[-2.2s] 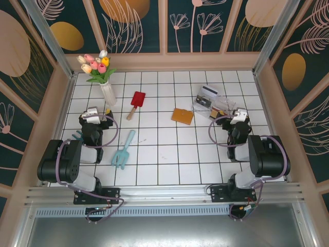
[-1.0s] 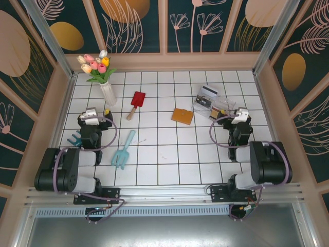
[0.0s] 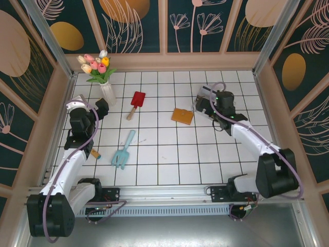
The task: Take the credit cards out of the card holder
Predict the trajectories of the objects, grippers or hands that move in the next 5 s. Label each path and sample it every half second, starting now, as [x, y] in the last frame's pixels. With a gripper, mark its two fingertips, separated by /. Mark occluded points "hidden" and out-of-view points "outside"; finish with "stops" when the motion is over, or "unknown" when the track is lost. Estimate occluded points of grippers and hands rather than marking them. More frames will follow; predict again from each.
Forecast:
orange card holder: [182, 116] [182, 116] [180, 120] [174, 128] [169, 138] [168, 139] [168, 141] [167, 145] [165, 146] stops
robot's left gripper: [84, 108]/[101, 100] [85, 109]/[101, 101] [88, 110]/[105, 103] [102, 113]/[115, 106] [132, 124]/[144, 117] [151, 132]/[158, 127] [153, 141]/[160, 136] [151, 147]/[158, 142] [154, 152]/[159, 148] stops
robot's right gripper: [200, 103]/[216, 109] [176, 106]/[191, 110] [174, 109]/[188, 113] [162, 126]/[177, 131] [166, 131]/[176, 131] [172, 130]/[181, 130] [170, 133]/[178, 134] [170, 139]/[179, 142] [170, 144]/[177, 145] [168, 146]/[175, 148] [169, 144]/[173, 145]

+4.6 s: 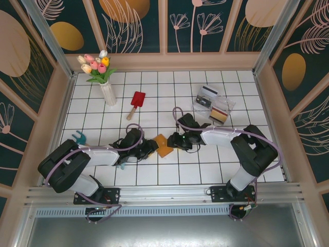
orange card holder: [162, 146] [162, 146] [162, 144] [164, 138] [166, 133] [167, 130] [167, 129] [168, 128] [169, 129] [171, 131] [172, 132]
robot's left gripper: [154, 151]/[158, 147] [154, 151]/[158, 148] [157, 148]/[160, 145] [159, 141]/[159, 141] [163, 133]/[163, 133] [162, 132]/[163, 132] [163, 129]/[163, 129] [164, 129]/[165, 129] [165, 130]/[166, 130] [163, 132]/[169, 131] [152, 129]/[165, 124]
robot's right gripper: [169, 145]/[176, 147] [169, 144]/[173, 145] [168, 144]/[171, 145] [168, 131]/[179, 134] [168, 127]/[178, 130] [168, 129]/[175, 130] [180, 131]/[186, 132] [174, 122]/[184, 125] [177, 128]/[181, 129] [179, 128]/[180, 128] [182, 130]/[183, 131]

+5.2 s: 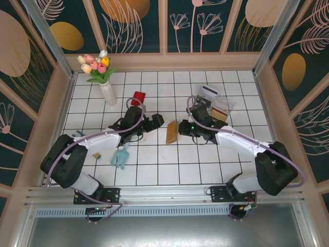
orange card holder: [172, 132] [169, 132] [165, 131] [168, 130] [171, 130] [172, 130] [173, 130] [173, 130] [173, 131] [174, 131] [172, 134]
robot's left gripper: [149, 126]/[162, 120] [145, 125]/[158, 118] [144, 124]/[158, 118] [152, 129]/[161, 125] [161, 127]/[167, 125] [173, 126]/[176, 125] [175, 129]/[177, 129] [176, 130]/[177, 130] [174, 128]/[175, 127] [169, 130]/[170, 130] [167, 134]/[167, 133]
robot's right gripper: [180, 128]/[180, 128] [173, 125]/[173, 125] [170, 124]/[170, 124] [184, 125]/[184, 126] [192, 127]/[192, 127] [192, 128]/[193, 128] [191, 124]/[196, 126] [184, 122]/[187, 123] [183, 128]/[184, 129] [182, 131]/[184, 132] [183, 136]/[185, 136]

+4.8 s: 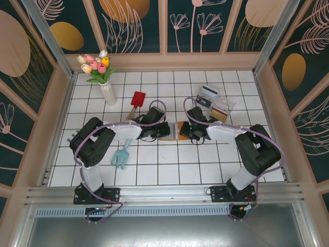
orange card holder: [174, 131] [170, 137] [167, 137] [168, 137] [169, 137] [168, 138] stops
robot's left gripper: [168, 132]/[168, 132] [163, 139]/[164, 139] [150, 132]/[160, 128] [138, 136]/[151, 128] [147, 137]/[157, 131] [151, 137]/[158, 133] [158, 137]/[161, 135] [155, 140]/[158, 138] [156, 139]/[159, 138] [159, 139]/[161, 138] [160, 139]/[162, 138]
robot's right gripper: [183, 132]/[184, 133] [180, 141]/[182, 141] [174, 121]/[179, 122] [164, 122]/[169, 122] [167, 134]/[176, 134] [166, 137]/[176, 140] [167, 138]/[175, 140] [169, 138]/[176, 140] [168, 139]/[174, 141] stops

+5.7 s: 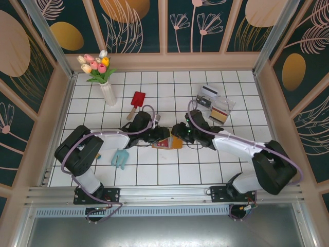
robot's left gripper: [168, 137]/[171, 135] [174, 137]/[179, 135] [171, 134]/[176, 132] [156, 127]/[159, 125] [153, 131]/[156, 129] [156, 134]/[159, 132] [157, 137]/[158, 136] [157, 137]/[158, 136] [157, 137]/[158, 136] [155, 136]/[157, 136] [158, 129]/[160, 129]
robot's right gripper: [173, 131]/[177, 133] [186, 124]/[191, 128] [185, 126]/[190, 130] [171, 128]/[175, 130] [167, 132]/[169, 133] [167, 134]/[169, 135] [168, 135]/[170, 136] [168, 137]/[170, 138] [168, 138]/[169, 138] [171, 138]/[172, 138] [172, 137]/[176, 139]

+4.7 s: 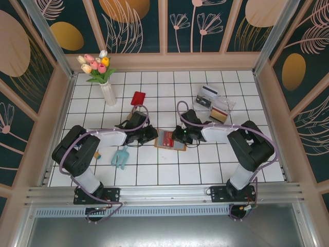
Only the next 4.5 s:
red credit card: [168, 139] [169, 140] [169, 140] [169, 140] [171, 140] [173, 138] [177, 133] [177, 128] [175, 123] [175, 120]
robot's left gripper: [155, 136]/[157, 135] [162, 129]/[164, 128] [165, 132]/[166, 132] [163, 137]/[164, 137] [163, 137]/[163, 137] [162, 138]/[163, 137] [164, 131]/[170, 129] [165, 124]/[172, 119] [171, 121]/[173, 118] [173, 114]/[173, 113]
robot's right gripper: [173, 138]/[175, 138] [172, 136]/[177, 137] [173, 136]/[177, 138] [174, 138]/[177, 140] [174, 140]/[176, 141] [180, 139]/[181, 139] [183, 132]/[183, 132] [182, 129]/[182, 129] [181, 123]/[181, 123] [180, 117]/[181, 121]

